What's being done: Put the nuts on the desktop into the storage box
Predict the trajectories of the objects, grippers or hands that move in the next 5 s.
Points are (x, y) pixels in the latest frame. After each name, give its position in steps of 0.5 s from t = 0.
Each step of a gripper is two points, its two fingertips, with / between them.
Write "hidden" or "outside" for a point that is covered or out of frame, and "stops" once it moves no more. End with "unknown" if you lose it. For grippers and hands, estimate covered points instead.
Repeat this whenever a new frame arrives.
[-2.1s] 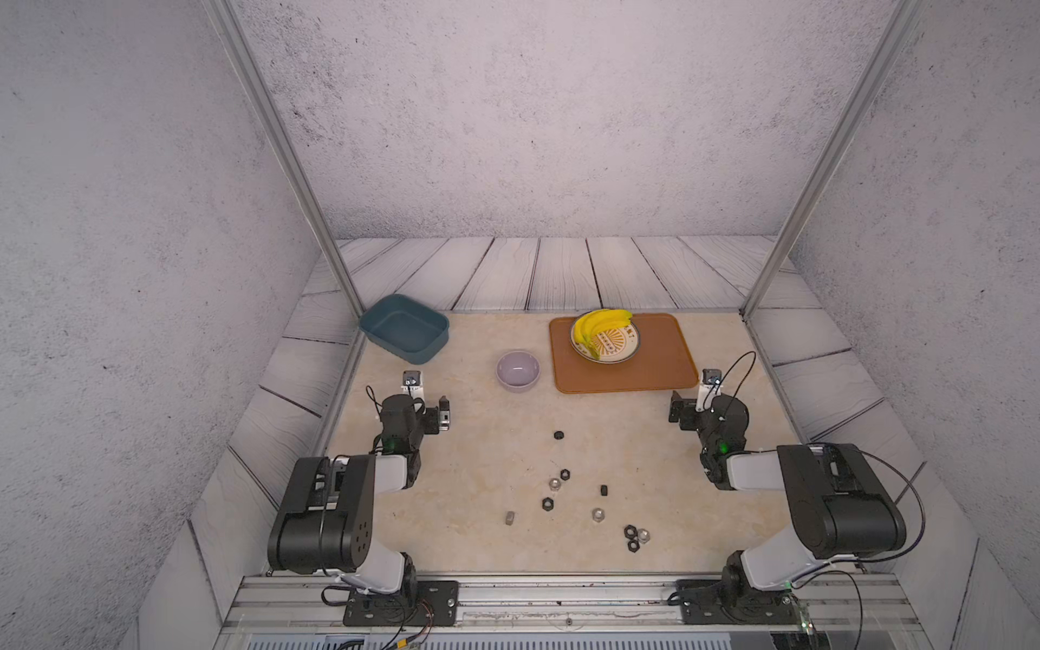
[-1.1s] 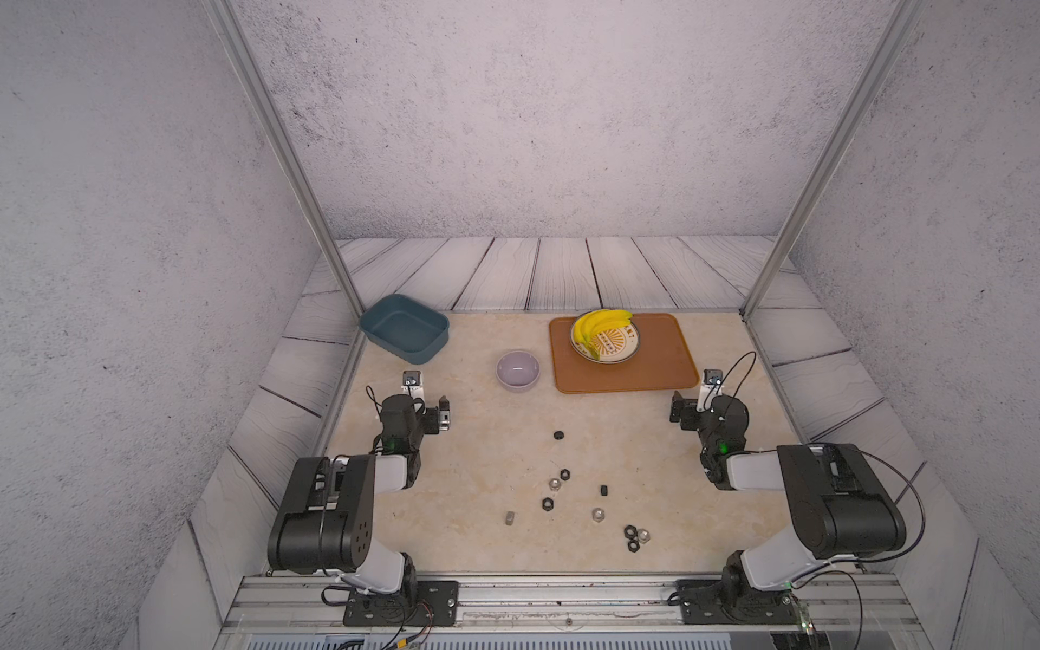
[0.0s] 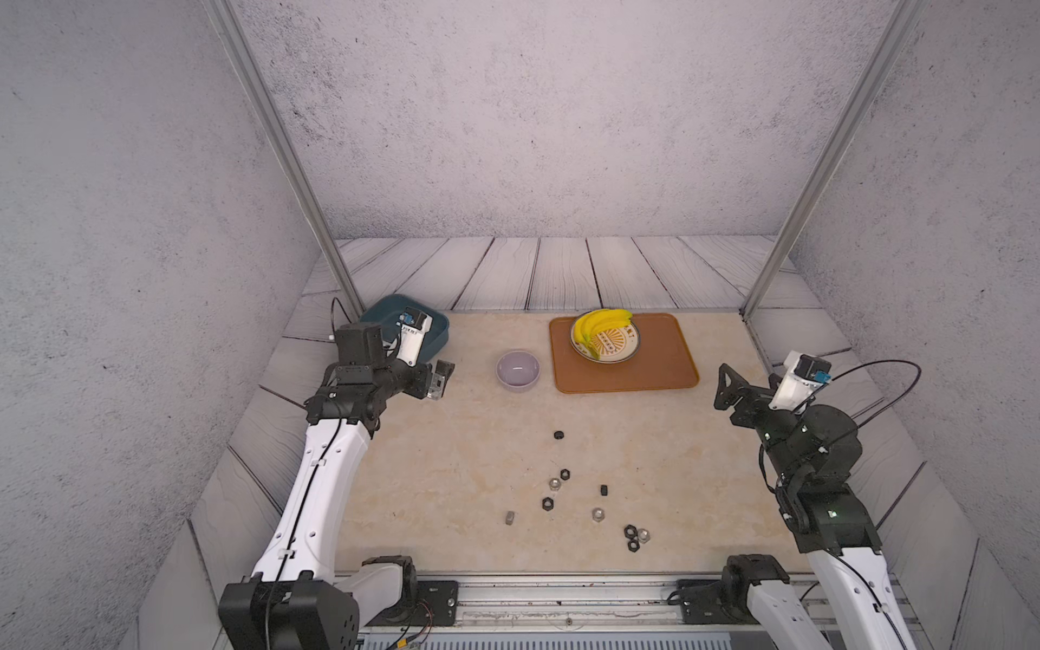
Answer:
teal storage box: (405, 328) (405, 328) (405, 328) (406, 333) (406, 338) (403, 343) (426, 339) (496, 345) (573, 381) (619, 415) (635, 431)
robot's left gripper: (410, 352)/(451, 366) (410, 356)/(447, 367) (411, 348)/(444, 359) (419, 343)/(438, 349) (430, 357)/(433, 358) (430, 360)/(432, 361) (443, 357)/(445, 359) (504, 376)/(506, 379) (575, 416)/(576, 419) (624, 453)/(624, 456) (650, 479)/(651, 482)
robot's right gripper: (720, 366)/(766, 376) (656, 385)/(691, 384) (591, 403)/(617, 395) (570, 410)/(596, 399) (564, 417)/(589, 405) (566, 417)/(591, 406) (575, 410)/(605, 397) (612, 409)/(653, 401) (689, 425)/(742, 434) (746, 432)/(804, 459) (757, 433)/(816, 463)

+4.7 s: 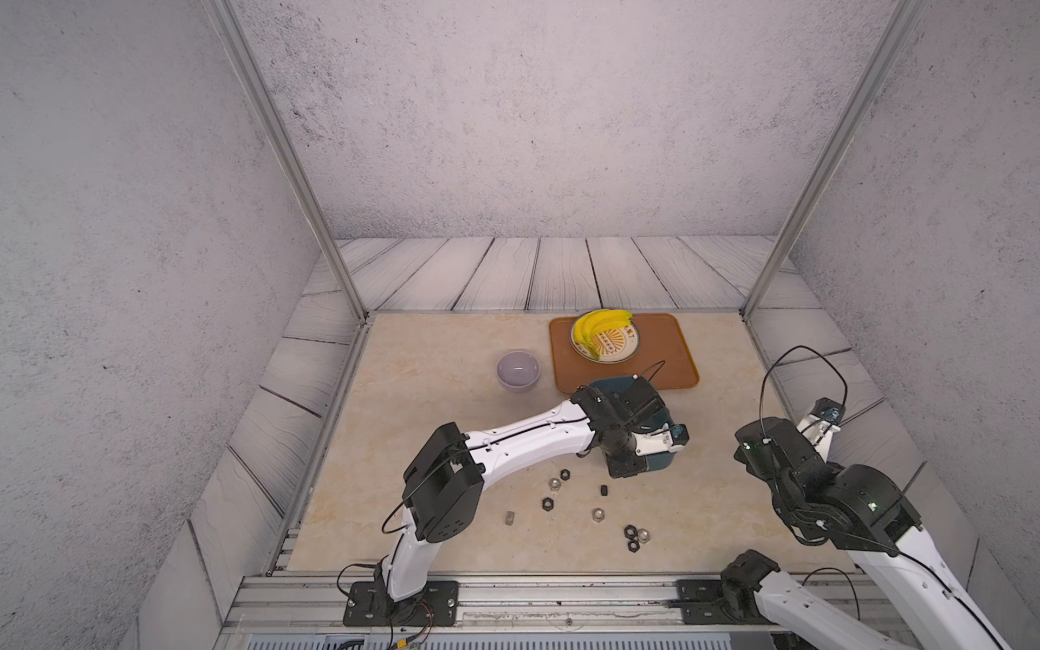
teal storage box: (630, 426) (639, 434) (638, 435) (637, 435) (637, 435) (634, 438) (626, 442) (616, 447) stops
robot's left gripper: (637, 462)/(638, 465) (651, 475)/(652, 479) (651, 460)/(658, 482) (577, 405)/(595, 445) (526, 424)/(540, 462) (520, 442)/(532, 480) (517, 439)/(530, 476) (506, 432)/(521, 468) (493, 430)/(511, 465) stops
robot's right gripper: (756, 433)/(814, 463) (754, 434)/(812, 464) (735, 439)/(791, 467) (670, 460)/(711, 492) (640, 462)/(666, 494) (646, 483)/(661, 500) (664, 482)/(666, 484) (669, 463)/(673, 464) (664, 442)/(667, 442) (661, 438)/(664, 438) (665, 441)/(672, 440)

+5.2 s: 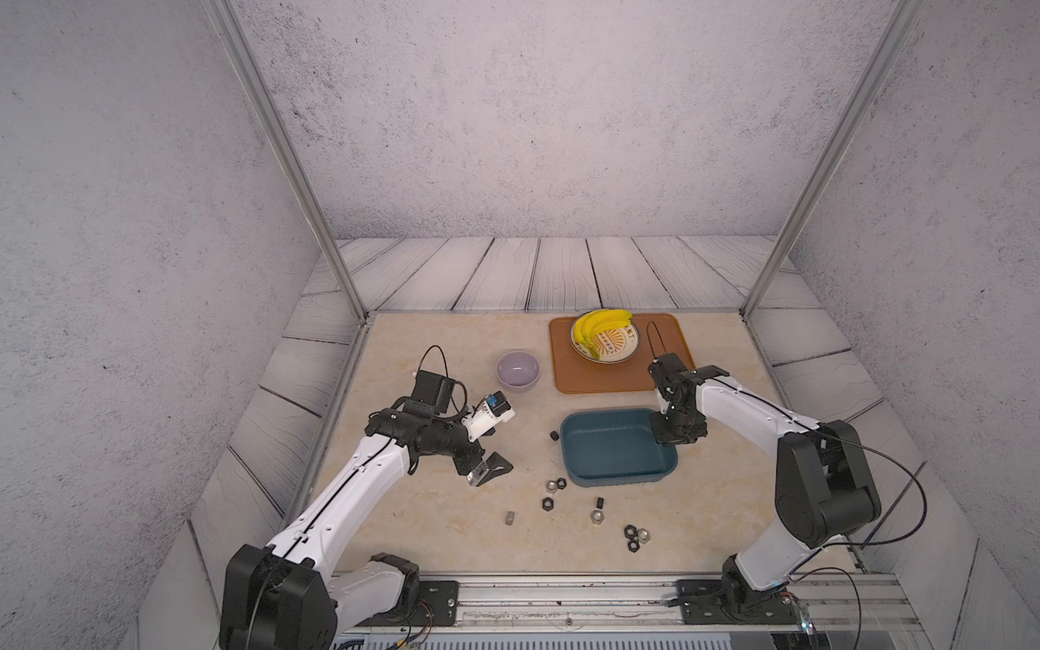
robot's left gripper: (493, 432)/(510, 467) (497, 420)/(514, 455) (531, 411)/(538, 449) (550, 407)/(552, 440) (555, 420)/(553, 452) (558, 431)/(556, 450) (555, 440)/(554, 449) (551, 441)/(550, 446) (553, 440)/(552, 445) (561, 438)/(562, 442) (564, 441)/(565, 444)
robot's right gripper: (666, 442)/(676, 441) (674, 444)/(684, 442) (682, 432)/(704, 431) (686, 416)/(713, 418) (691, 411)/(720, 414) (690, 412)/(717, 415) (693, 412)/(719, 415) (693, 412)/(719, 414) (689, 412)/(714, 413) (661, 408)/(678, 401) (622, 455)/(630, 424)

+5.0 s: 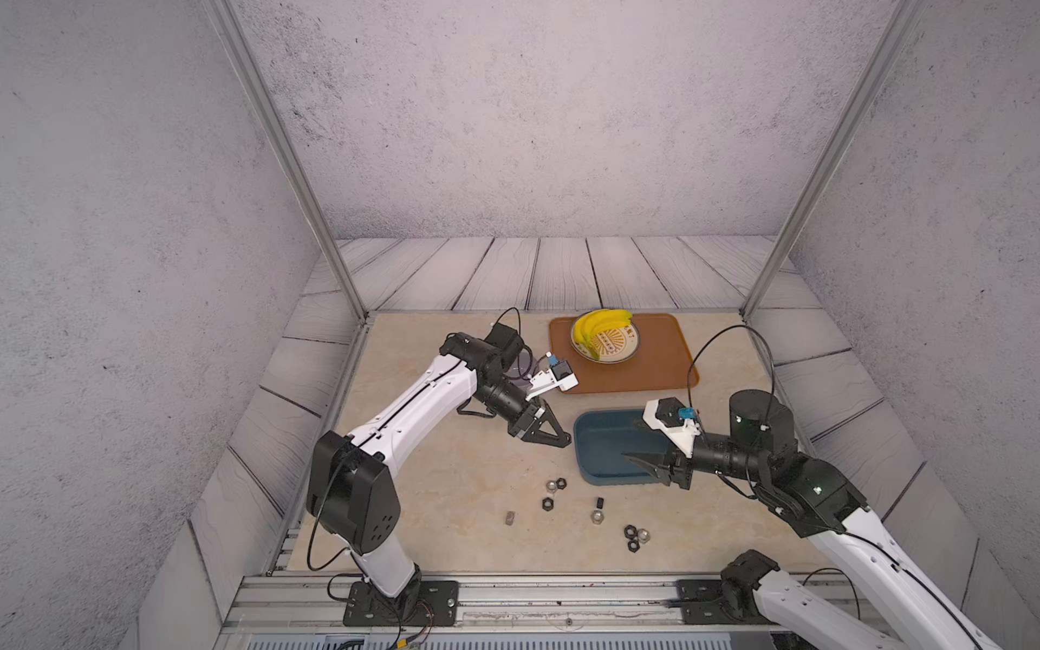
robot's left gripper: (564, 441)/(565, 444) (566, 444)/(568, 446) (568, 442)/(569, 444) (566, 440)/(567, 442) (559, 432)/(566, 438) (538, 420)/(548, 432) (514, 427)/(530, 454) (501, 425)/(519, 456) stops
robot's right gripper: (622, 455)/(630, 424) (585, 466)/(590, 430) (567, 457)/(571, 432) (564, 445)/(566, 432) (569, 435)/(573, 424) (594, 431)/(601, 423) (631, 438)/(641, 436) (647, 443)/(656, 443) (655, 437)/(665, 437) stops

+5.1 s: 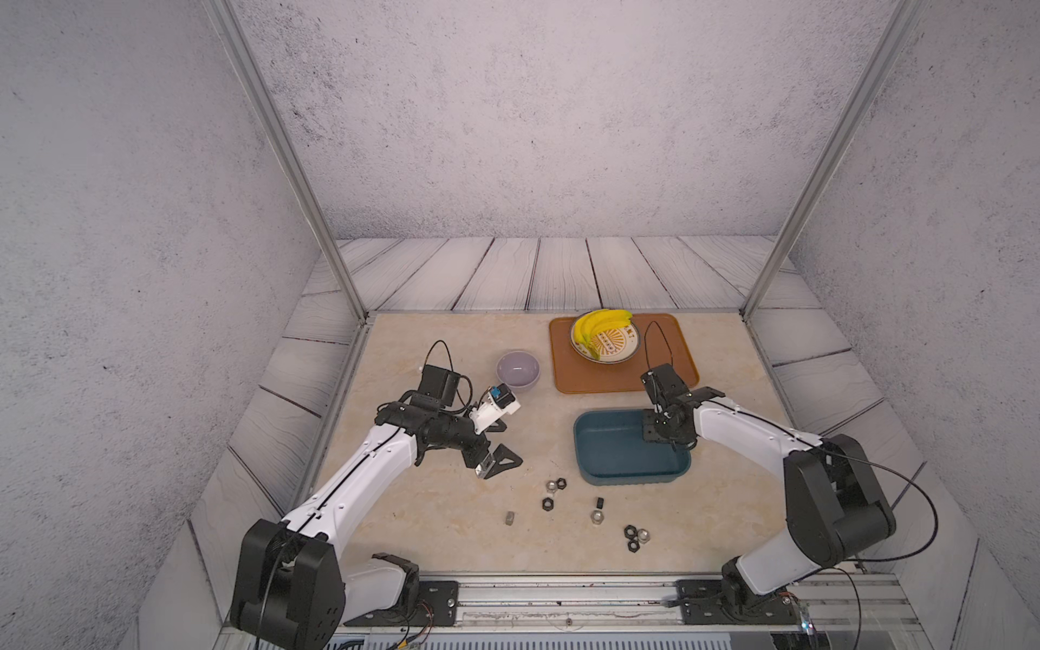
silver hex nut: (509, 517) (509, 517) (509, 517) (509, 517) (509, 517) (509, 517) (511, 515) (517, 510) (523, 506) (536, 485) (546, 481)
robot's left gripper: (504, 428)/(520, 461) (505, 435)/(518, 469) (501, 452)/(508, 493) (517, 486)/(505, 529) (518, 495)/(506, 528) (518, 502)/(507, 529) (515, 507)/(508, 528) (513, 512)/(509, 524) (525, 498)/(522, 510) (537, 478)/(535, 489) (547, 475)/(545, 484)
robot's right gripper: (650, 431)/(671, 432) (629, 434)/(668, 434) (601, 457)/(637, 450) (604, 472)/(640, 461) (596, 485)/(626, 471) (587, 488)/(615, 473) (587, 488)/(615, 473) (587, 485)/(616, 470) (597, 460)/(627, 436) (609, 498)/(616, 444) (589, 513)/(582, 458)

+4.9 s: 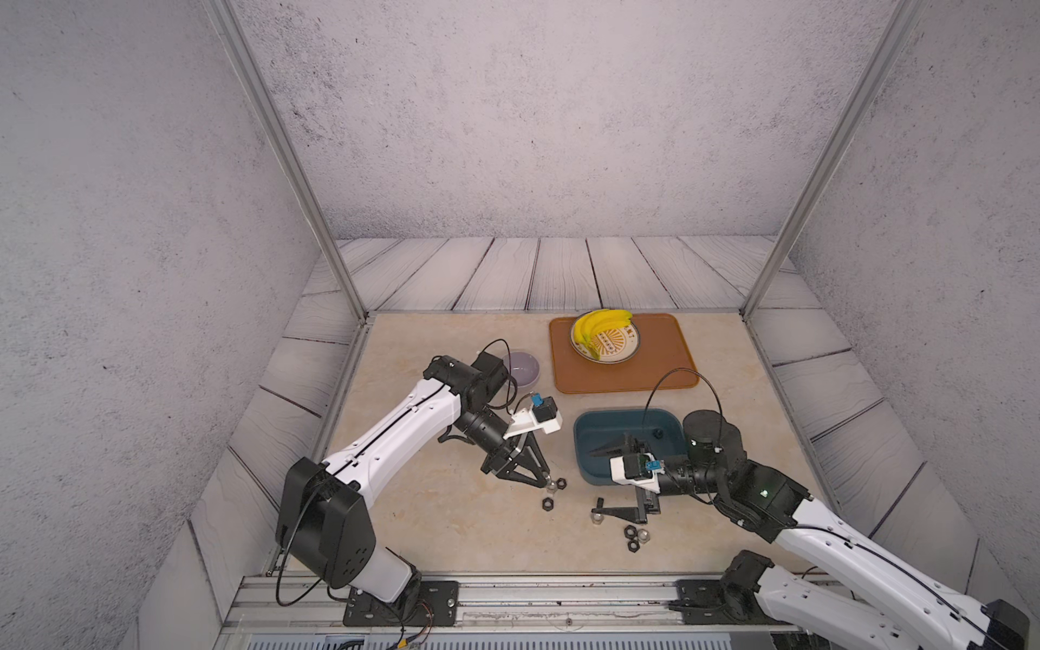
silver hex nut: (546, 481) (549, 481) (548, 481) (548, 474) (549, 466) (549, 460) (549, 456) (546, 452) hidden hidden hidden
robot's left gripper: (546, 474)/(544, 484) (549, 475)/(547, 484) (549, 476)/(546, 485) (546, 470)/(544, 479) (549, 459)/(546, 467) (547, 453)/(546, 460) (545, 449)/(544, 456) (544, 447)/(543, 453) (544, 441)/(543, 454) (534, 438)/(534, 463) (517, 444)/(523, 482)
robot's right gripper: (592, 511)/(587, 457) (565, 513)/(557, 464) (547, 498)/(542, 464) (541, 482)/(540, 453) (547, 465)/(550, 445) (550, 467)/(555, 442) (545, 470)/(547, 451) (541, 456)/(543, 446) (542, 452)/(545, 443) (568, 441)/(571, 434) (609, 422)/(615, 419)

